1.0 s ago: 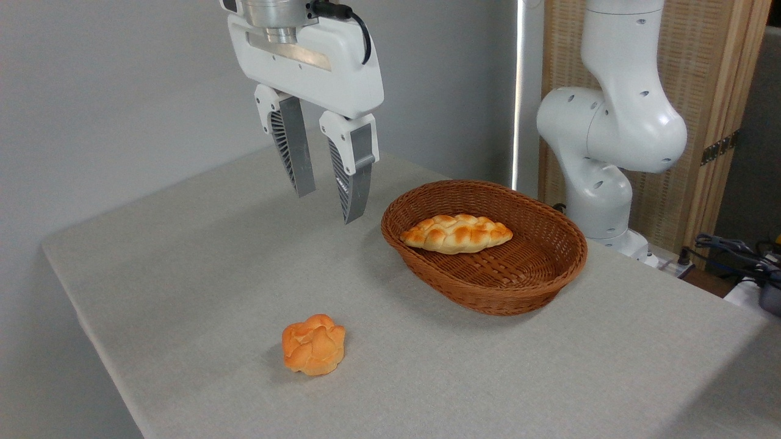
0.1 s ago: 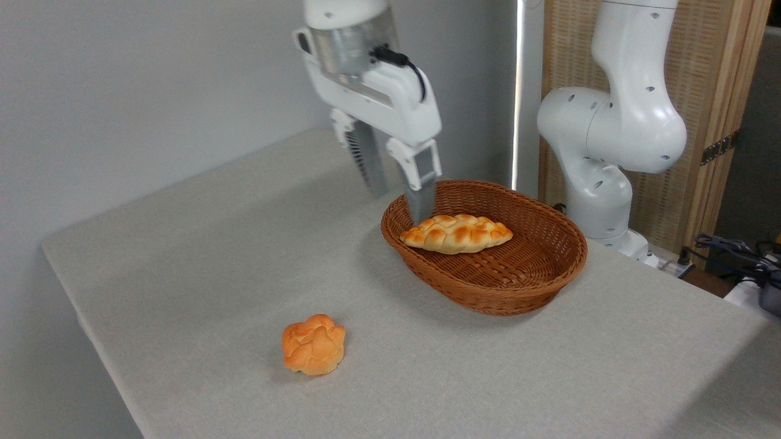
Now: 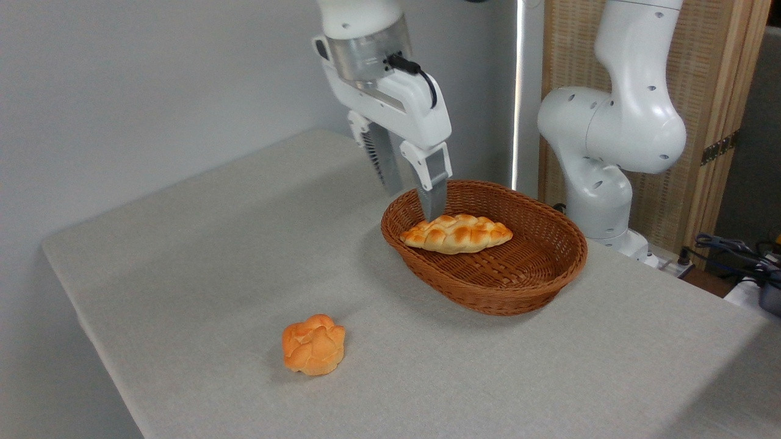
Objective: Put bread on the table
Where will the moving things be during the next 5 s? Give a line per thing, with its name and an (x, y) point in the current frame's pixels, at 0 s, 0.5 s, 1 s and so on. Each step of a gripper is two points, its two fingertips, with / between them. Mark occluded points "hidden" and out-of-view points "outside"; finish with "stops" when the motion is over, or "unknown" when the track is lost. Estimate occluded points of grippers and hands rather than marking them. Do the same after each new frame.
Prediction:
long golden braided bread: (456, 234) (456, 234) (456, 234) (456, 234) (456, 234) (454, 224) (416, 196) (313, 239) (311, 276) (314, 289) (315, 299)
robot gripper: (394, 191)/(434, 217) (434, 197)/(447, 224) (451, 205)/(458, 238) (453, 212)/(460, 243) (456, 218)/(462, 249) (456, 215)/(461, 232) (418, 186)/(426, 203) (313, 228)/(331, 247) (310, 264)/(331, 282) (308, 265)/(334, 288) (297, 229)/(333, 262)

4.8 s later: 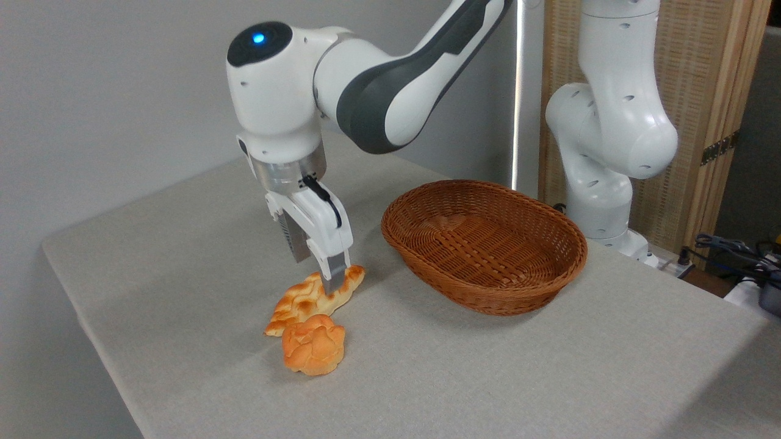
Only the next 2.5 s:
robot gripper: (303, 259)/(334, 289) (289, 185)/(331, 222) (297, 185)/(339, 219) (305, 187)/(348, 216) (310, 192)/(353, 219) (312, 194)/(355, 221)

